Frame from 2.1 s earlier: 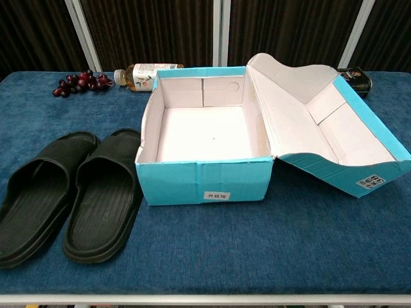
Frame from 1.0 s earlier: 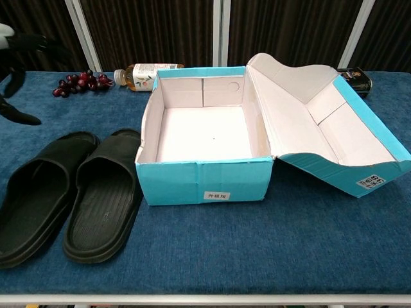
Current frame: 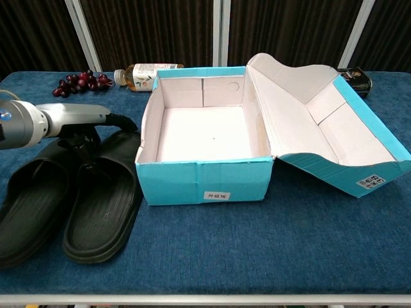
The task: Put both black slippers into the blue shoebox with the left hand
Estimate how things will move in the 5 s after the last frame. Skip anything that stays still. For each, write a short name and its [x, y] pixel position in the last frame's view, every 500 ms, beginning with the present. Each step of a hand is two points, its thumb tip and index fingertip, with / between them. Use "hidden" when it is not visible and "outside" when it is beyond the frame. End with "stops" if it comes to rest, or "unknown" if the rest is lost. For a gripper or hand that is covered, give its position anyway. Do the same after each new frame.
black slipper: [106, 194] [107, 181] [94, 116] [155, 64] [220, 72] [233, 90] [237, 106] [237, 121] stops
five-fingered robot hand: [109, 179]/[137, 131] [107, 157]/[121, 120] [85, 90]/[92, 55] [139, 42]/[139, 12] [203, 53]/[203, 25] [218, 74]/[215, 44] [221, 95]/[217, 64] [223, 117]/[222, 85] [223, 119]/[220, 72] [222, 113]/[229, 66] [223, 118]/[247, 83]

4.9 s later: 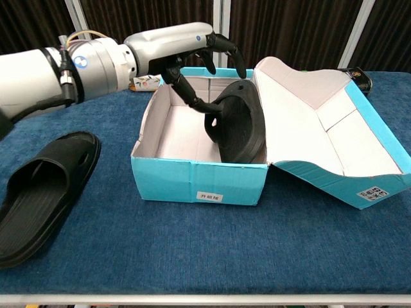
black slipper: [41, 199] [41, 199] [41, 199] [41, 199] [41, 199] [44, 196] [52, 111] [130, 60] [183, 73] [191, 100] [187, 115]
blue shoebox with hinged lid: [264, 137] [264, 137] [264, 137] [264, 137] [264, 137] [264, 137] [264, 137] [264, 137] [264, 137] [263, 138] [257, 133]
five-fingered robot hand: [222, 109]/[244, 77] [229, 156]/[258, 107] [224, 150]/[252, 122] [88, 132]/[117, 82] [35, 169]/[70, 116] [36, 169]/[60, 131] [32, 84]/[46, 55] [115, 35]/[119, 7] [164, 54]/[172, 16] [176, 86]/[183, 49] [175, 108]/[179, 75]

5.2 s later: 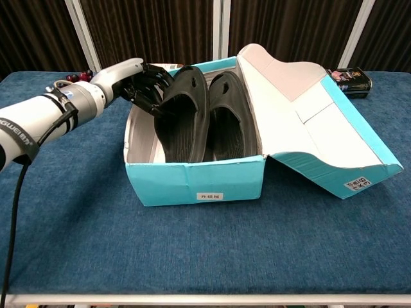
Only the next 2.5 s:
black slipper: [228, 122] [227, 130] [224, 132] stops
black slipper: [184, 119] [184, 127] [179, 126] [177, 125] [176, 128] [174, 127]
blue shoebox with hinged lid: [254, 130] [253, 137] stops
five-fingered robot hand: [173, 117]/[176, 85] [175, 127]/[181, 87] [169, 119]/[187, 71] [165, 120]/[193, 76] [168, 133]/[193, 92] [97, 88]/[114, 38]

